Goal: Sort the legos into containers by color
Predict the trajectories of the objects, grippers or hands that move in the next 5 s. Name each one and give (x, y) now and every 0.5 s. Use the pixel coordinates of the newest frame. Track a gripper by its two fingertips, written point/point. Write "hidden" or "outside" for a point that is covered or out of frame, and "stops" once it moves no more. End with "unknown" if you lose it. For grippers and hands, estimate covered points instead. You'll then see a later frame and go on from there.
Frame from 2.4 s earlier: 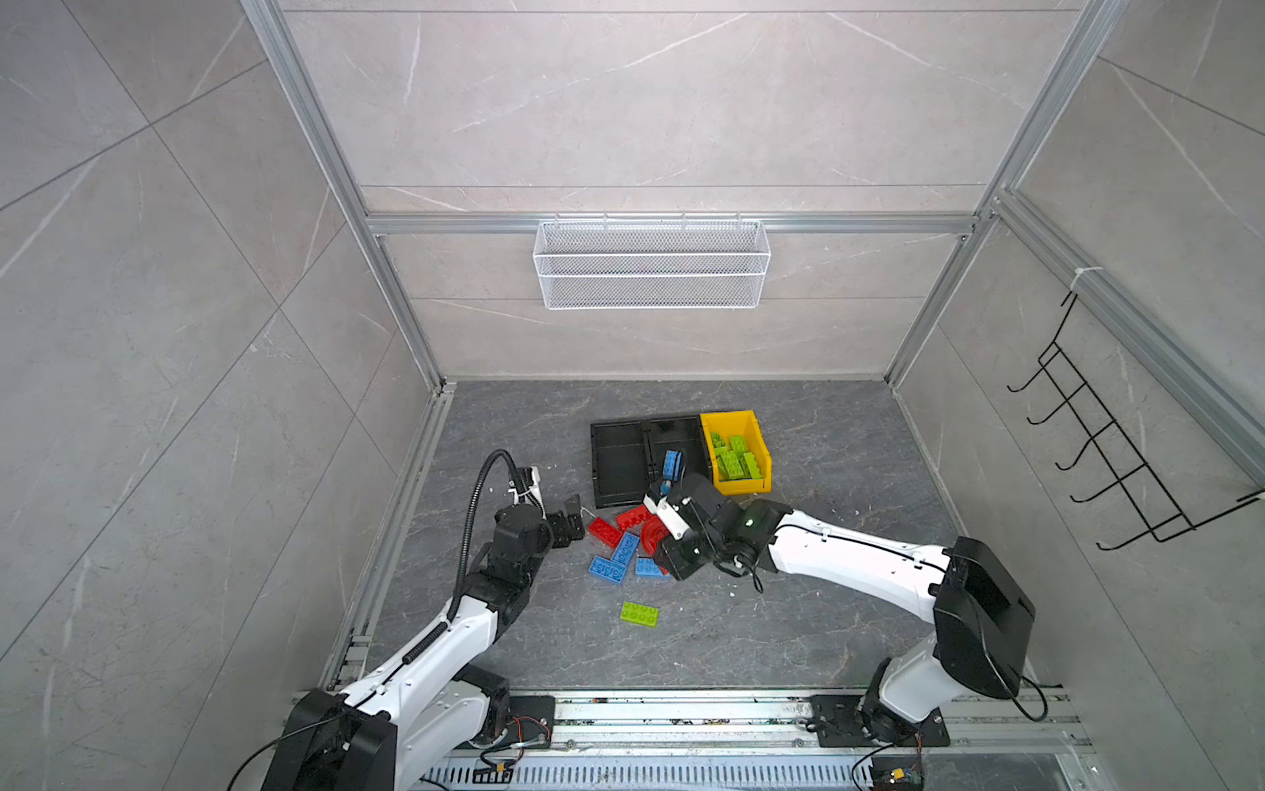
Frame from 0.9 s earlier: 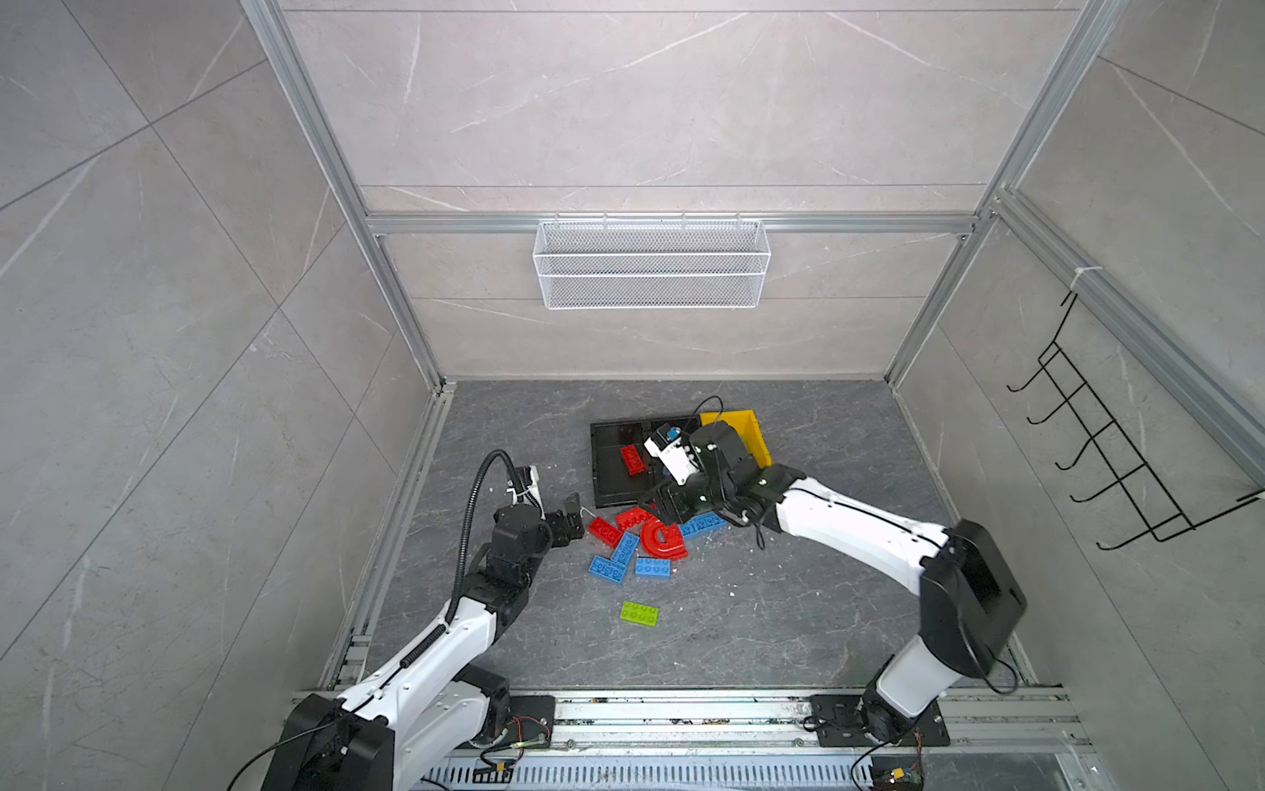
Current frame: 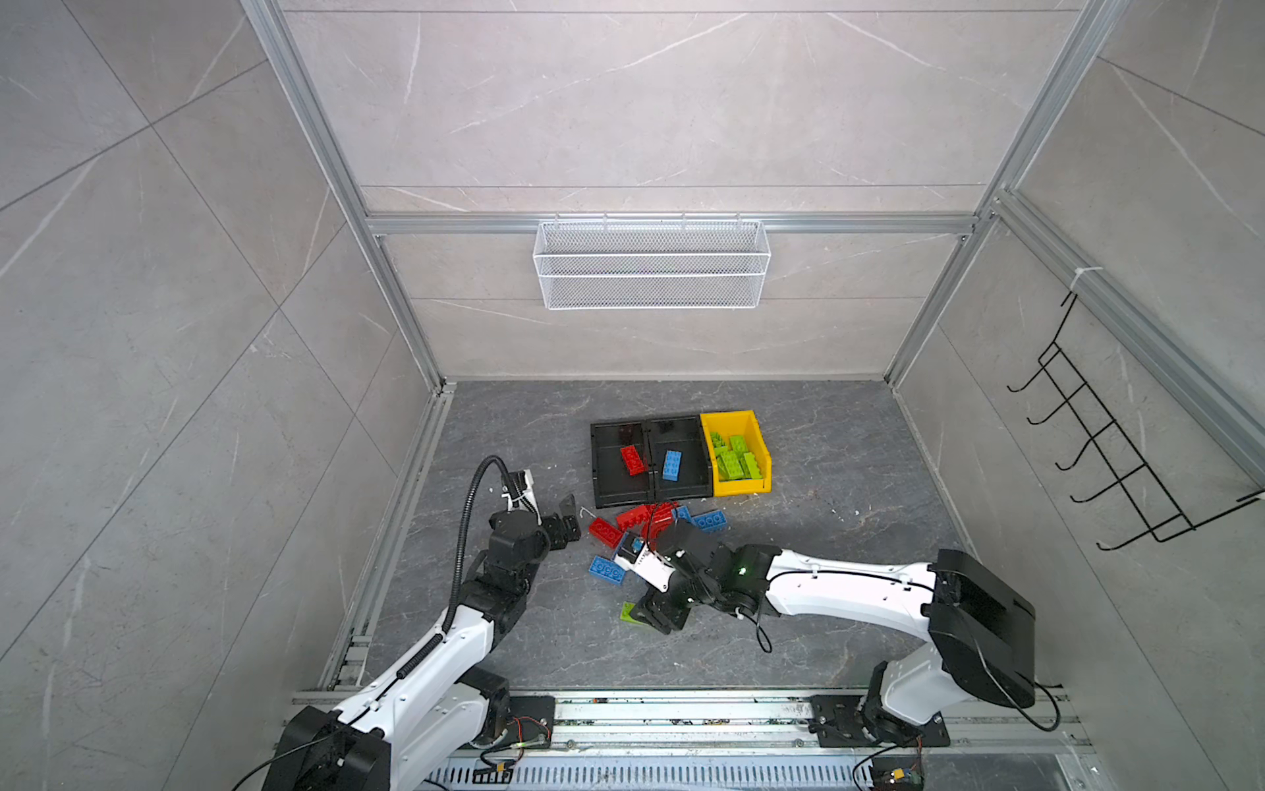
lime green brick: (640, 613) (640, 612) (640, 611) (638, 583) (685, 475) (725, 443) (729, 453) hidden (729, 453) stops
robot's right gripper: (632, 615)/(648, 586) (636, 632)/(651, 602) (638, 621)/(648, 602) (637, 596)/(646, 581) (678, 491)/(690, 483) (722, 439)/(735, 438) (724, 430)/(749, 431) (700, 498)/(729, 492) (703, 519)/(734, 513) (705, 516)/(736, 510) (717, 527)/(748, 521)

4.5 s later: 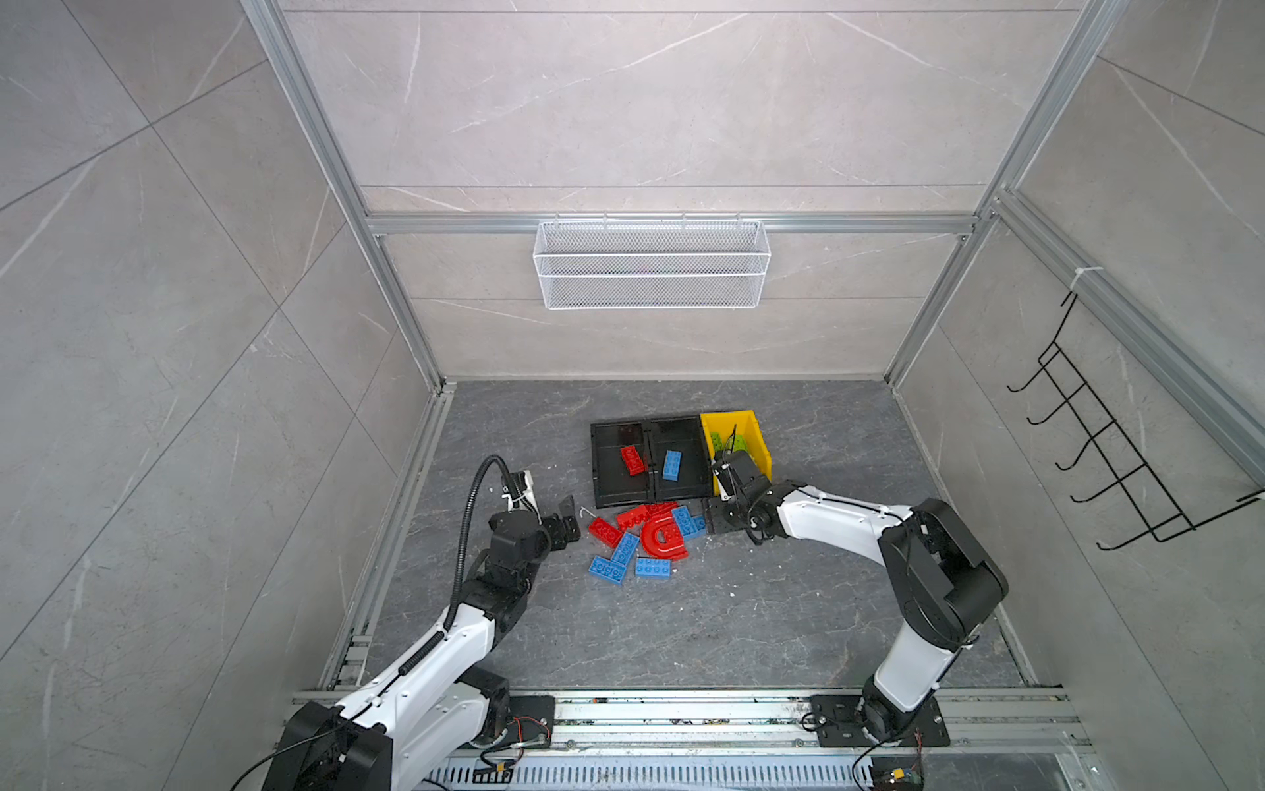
blue brick: (708, 522) (718, 530) (725, 538) hidden hidden hidden (700, 552) (700, 552) (700, 552) hidden hidden
robot's right gripper: (705, 516)/(736, 510) (717, 527)/(748, 521) (725, 536)/(758, 530) (705, 545)/(736, 532) (700, 553)/(727, 539) (708, 551)/(722, 544) (679, 505)/(691, 501) (671, 482)/(696, 473) (689, 554)/(715, 538) (692, 561)/(714, 547) (701, 556)/(715, 548)

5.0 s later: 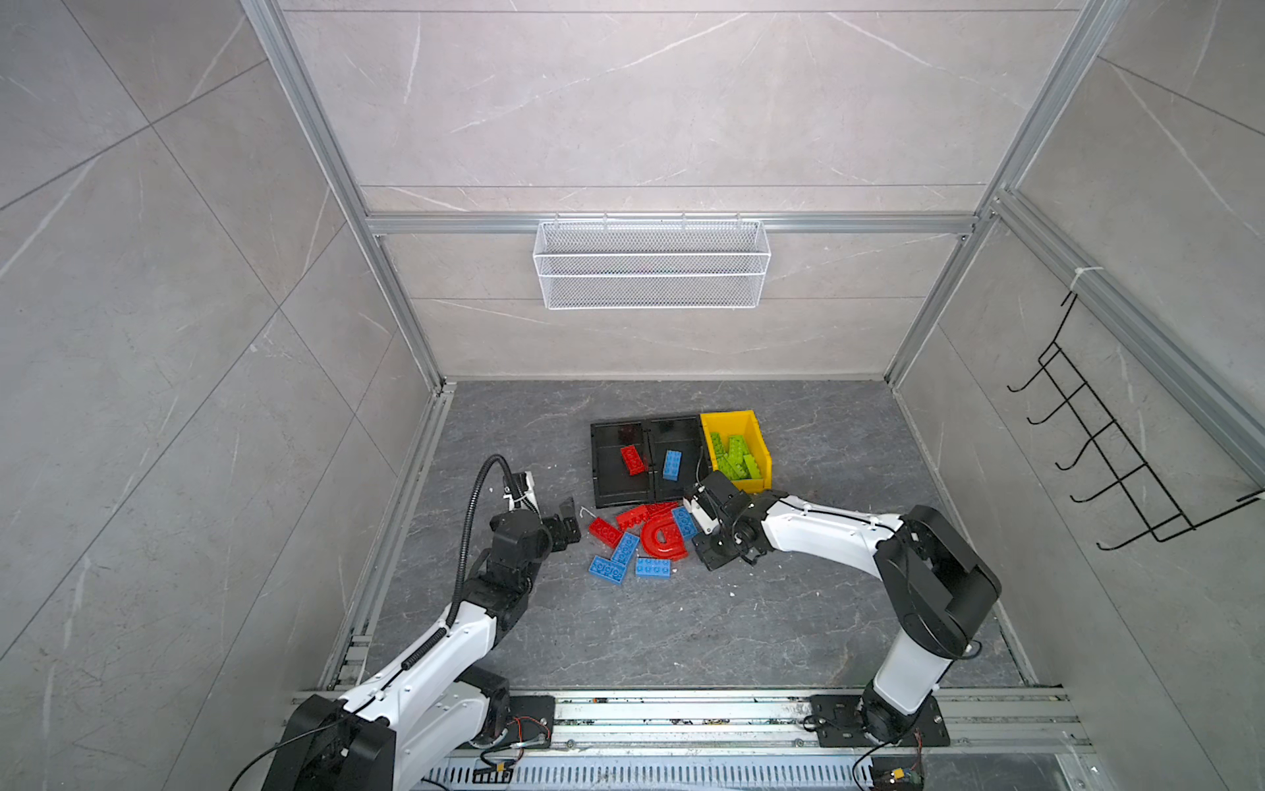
blue brick: hidden (710, 496) (686, 447) stops
robot's right gripper: (701, 556)/(715, 548) (703, 506)/(718, 501) (679, 453)/(693, 450) (672, 442)/(696, 437) (683, 490)/(707, 484) (679, 510)/(698, 506) (682, 518)/(698, 514) (682, 515)/(693, 513) (704, 528)/(710, 527) (694, 533)/(720, 525) (693, 537)/(710, 530)

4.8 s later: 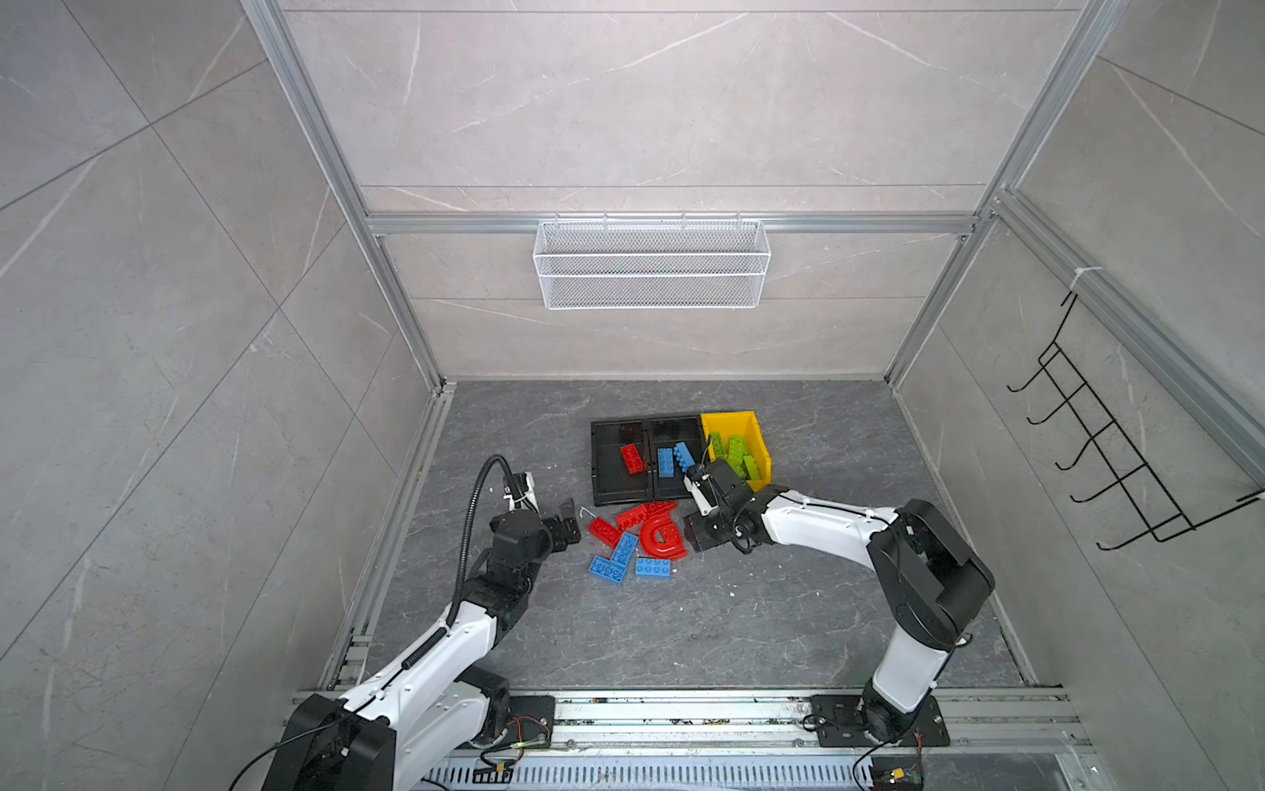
blue brick: (694, 530) (699, 523) (688, 477) (676, 451) (677, 466) hidden hidden hidden hidden hidden hidden
red arch piece: (662, 538) (662, 538) (662, 538) (662, 538) (662, 538) (662, 538) (662, 538) (664, 538) (667, 538) (668, 526) (640, 484)
robot's right gripper: (687, 536)/(710, 527) (695, 530)/(709, 525) (684, 462)/(697, 459) (675, 447)/(688, 445) (675, 454)/(700, 448) (672, 533)/(698, 521) (666, 539)/(692, 528) (660, 535)/(682, 525) (665, 535)/(679, 528) (667, 524)/(682, 519) (640, 481)/(655, 475)

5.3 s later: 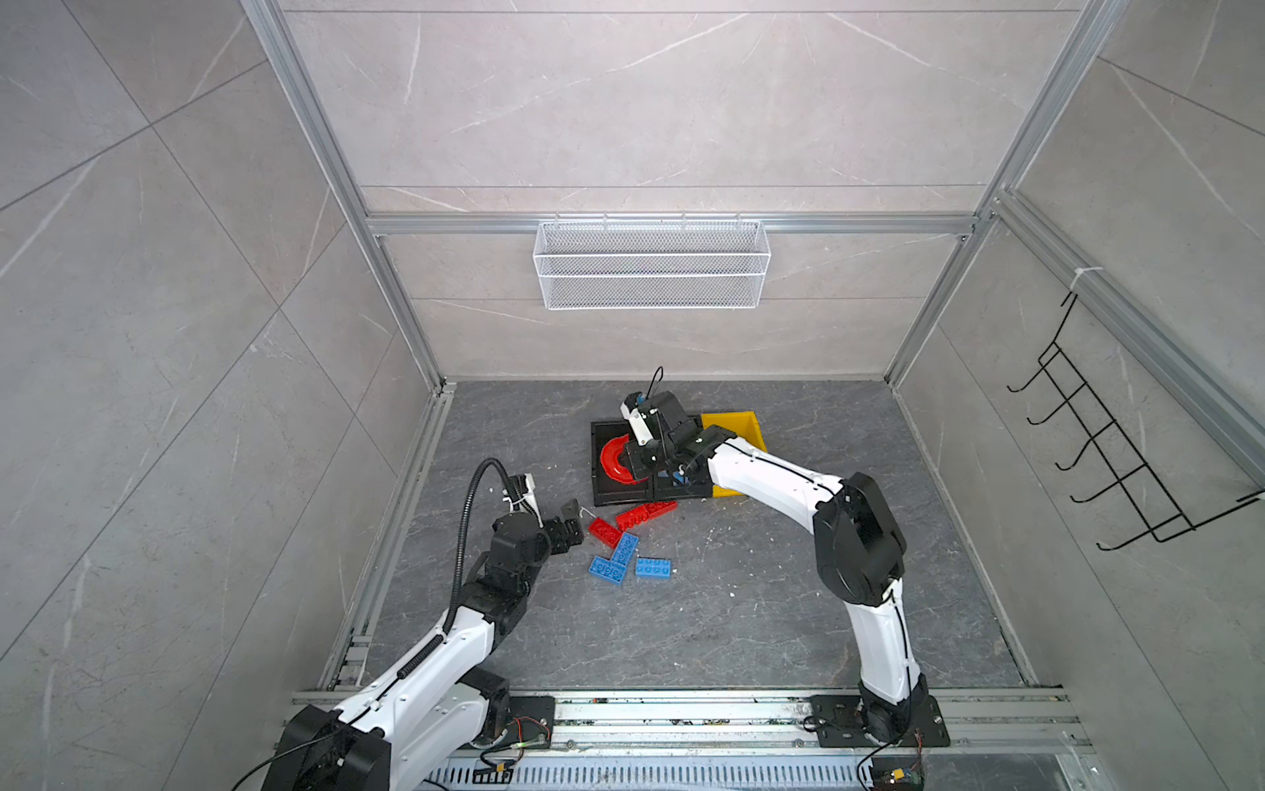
blue brick: (652, 568) (652, 568) (652, 568) (652, 568) hidden hidden hidden (661, 476) (670, 445) (672, 467) hidden
robot's right gripper: (622, 458)/(636, 453) (615, 449)/(636, 443) (635, 474)/(659, 465) (653, 555)/(676, 540) (638, 573)/(655, 548) (644, 577)/(658, 554) (645, 566)/(655, 553) (659, 475)/(673, 469) (663, 441)/(676, 439) (658, 441)/(683, 438) (634, 524)/(660, 510)

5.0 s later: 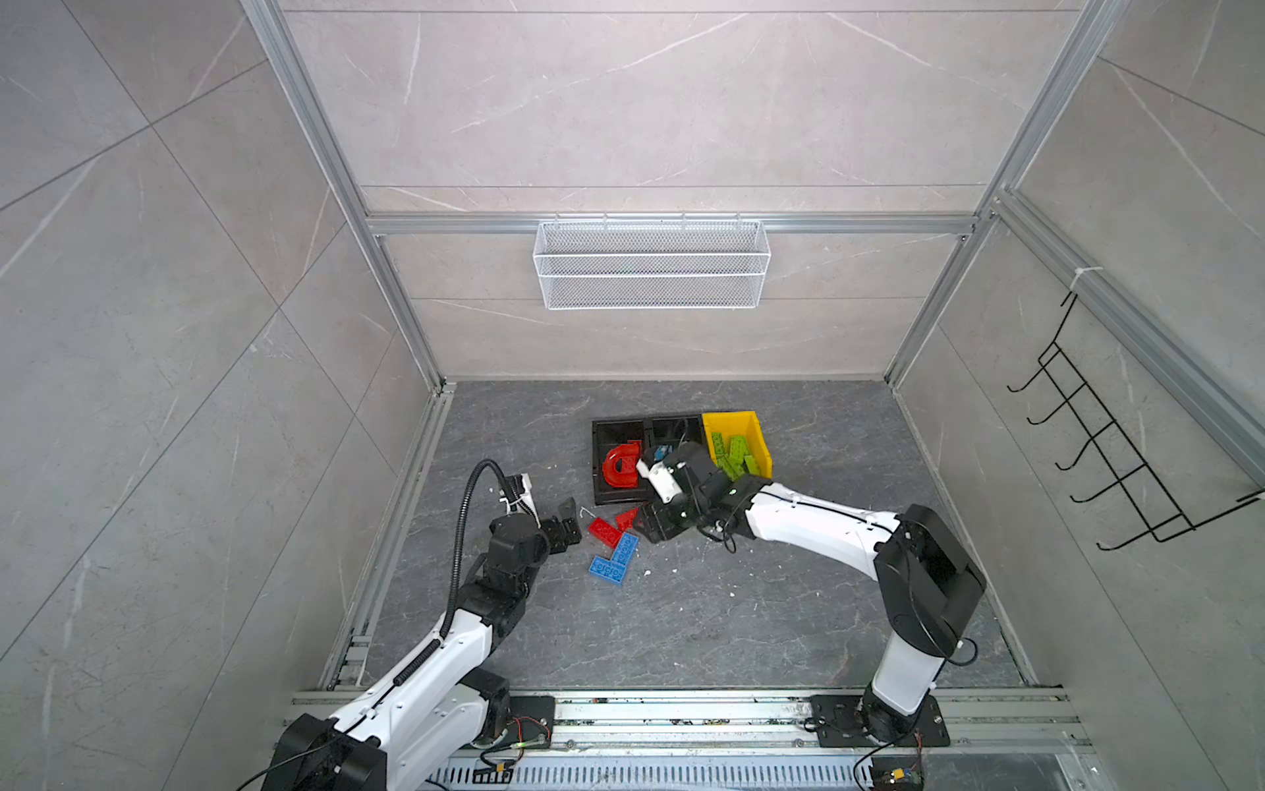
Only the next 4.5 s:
blue brick: (607, 570) hidden (607, 570) hidden hidden hidden hidden (635, 502) (661, 455) (672, 463)
robot's left gripper: (524, 511)/(572, 501) (487, 527)/(530, 502) (496, 531)/(534, 504) (496, 531)/(534, 504) (496, 532)/(534, 505) (496, 532)/(534, 505) (496, 533)/(534, 505) (497, 534)/(534, 506) (508, 535)/(545, 509) (535, 518)/(574, 501)
robot's right gripper: (634, 524)/(660, 510) (581, 574)/(602, 547) (573, 575)/(594, 548) (580, 592)/(599, 565) (588, 609)/(603, 580) (597, 619)/(608, 593) (600, 608)/(608, 592) (617, 539)/(627, 527) (655, 456)/(668, 451) (669, 439)/(696, 434)

